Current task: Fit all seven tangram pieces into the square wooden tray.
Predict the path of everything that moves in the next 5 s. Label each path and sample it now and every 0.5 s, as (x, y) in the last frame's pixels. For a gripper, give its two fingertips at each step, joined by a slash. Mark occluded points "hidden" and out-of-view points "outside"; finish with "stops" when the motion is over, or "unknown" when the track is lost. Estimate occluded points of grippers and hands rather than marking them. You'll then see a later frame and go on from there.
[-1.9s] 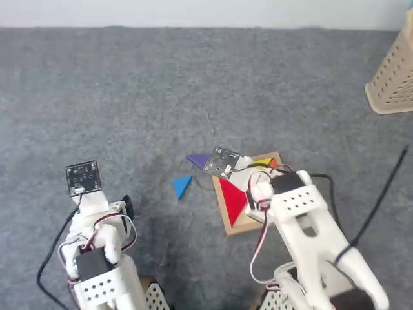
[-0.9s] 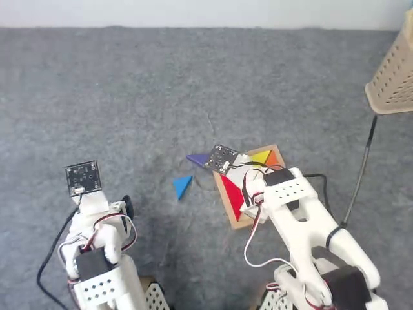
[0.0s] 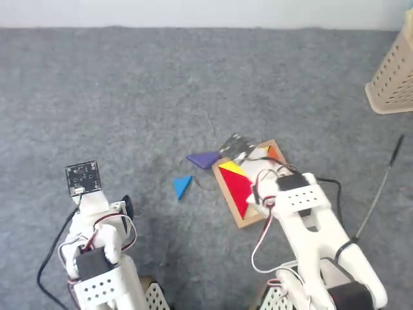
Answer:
right gripper: (268, 200)/(273, 194) (272, 193)/(277, 189) (272, 192)/(277, 188) (272, 193)/(277, 189) (273, 193)/(279, 189) (274, 197)/(280, 193) (273, 204)/(278, 200) (270, 207)/(275, 202) stops

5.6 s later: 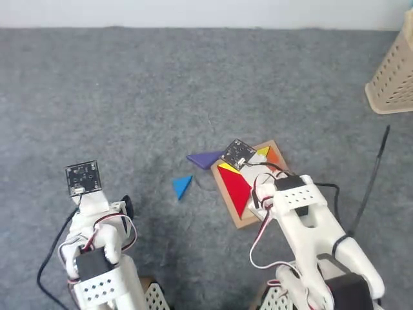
right gripper: (267, 203)/(272, 198) (267, 200)/(271, 194) (267, 196)/(271, 190) (267, 192)/(271, 186) (266, 184)/(271, 179) (268, 187)/(273, 182) (284, 182)/(290, 179) (288, 182)/(294, 180) (288, 184)/(294, 182) stops

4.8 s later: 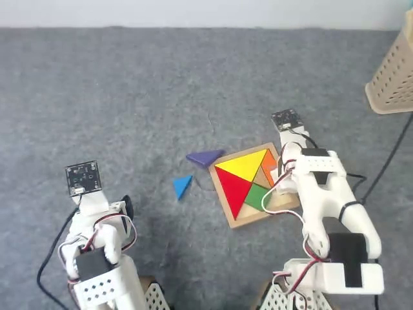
purple triangle: (205, 158) (204, 157) (204, 155) (204, 155) (204, 155) hidden (204, 155) hidden (263, 140) (271, 162) (284, 200)
right gripper: (288, 186)/(294, 185) (289, 186)/(295, 185) (290, 185)/(296, 185) (283, 188)/(289, 187) (245, 177)/(253, 169) (212, 175)/(218, 158) (206, 169)/(211, 153) (209, 161)/(214, 148) (241, 152)/(251, 142) (269, 167)/(281, 160) (279, 198)/(293, 195)

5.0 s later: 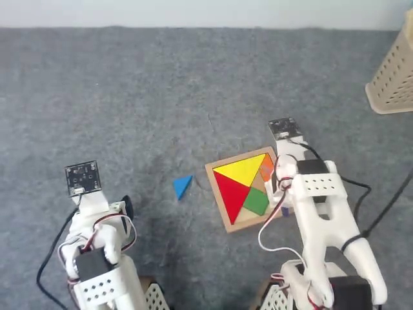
purple triangle: (284, 200) (296, 198) hidden hidden hidden hidden hidden (277, 191) (277, 191) hidden hidden
right gripper: (279, 198)/(293, 195) (291, 196)/(304, 196) (284, 196)/(297, 196) (272, 195)/(286, 195) (271, 192)/(285, 191) (273, 190)/(286, 188) (273, 190)/(287, 187) (273, 194)/(286, 189) (272, 197)/(285, 192) (274, 201)/(287, 196) (278, 201)/(291, 197)

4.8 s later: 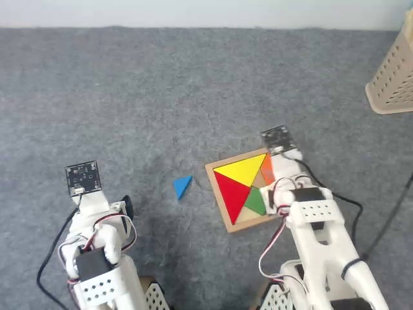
wooden square tray: (250, 189) (253, 190) (254, 191) (254, 191) (254, 191) (254, 191) (254, 191) (253, 190) (253, 190) (253, 190) (239, 178)
large red triangle: (232, 194) (235, 196) (237, 197) (237, 197) (237, 197) (237, 197) (236, 196) (236, 196) (236, 196) (236, 196) (223, 185)
large yellow triangle: (243, 170) (245, 172) (247, 172) (247, 172) (246, 172) (246, 172) (246, 172) (246, 172) (245, 171) (245, 171) (229, 160)
green square: (257, 201) (260, 202) (261, 203) (261, 203) (261, 203) (261, 203) (261, 202) (260, 202) (260, 202) (259, 201) (247, 188)
right gripper: (277, 200)/(290, 196) (281, 201)/(293, 198) (285, 198)/(295, 195) (284, 200)/(293, 198) (283, 197)/(291, 195) (281, 191)/(288, 189) (279, 184)/(286, 183) (278, 188)/(285, 186) (279, 199)/(285, 196) (279, 211)/(285, 206) (265, 198)/(270, 194)

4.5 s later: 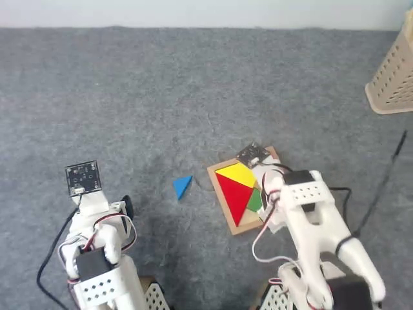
wooden square tray: (253, 190) (239, 178) (229, 169) stops
large red triangle: (236, 196) (223, 185) (213, 178) stops
large yellow triangle: (245, 171) (229, 160) (217, 152) stops
orange parallelogram: (272, 174) hidden hidden (243, 150) stops
green square: (259, 201) (247, 188) (237, 178) hidden (237, 178) stops
small blue triangle: (182, 185) (182, 185) (182, 185) (182, 185) hidden hidden hidden (183, 193) (185, 203) hidden hidden
small brown triangle: (262, 183) hidden hidden hidden (237, 161) stops
right gripper: (279, 211)/(285, 206) (265, 198)/(270, 194) (242, 188)/(249, 184) (199, 185)/(208, 180) (171, 189)/(189, 183) (170, 190)/(190, 186) (170, 188)/(189, 184) (173, 189)/(189, 186) (179, 197)/(191, 192) (181, 207)/(194, 199) (179, 212)/(191, 203)

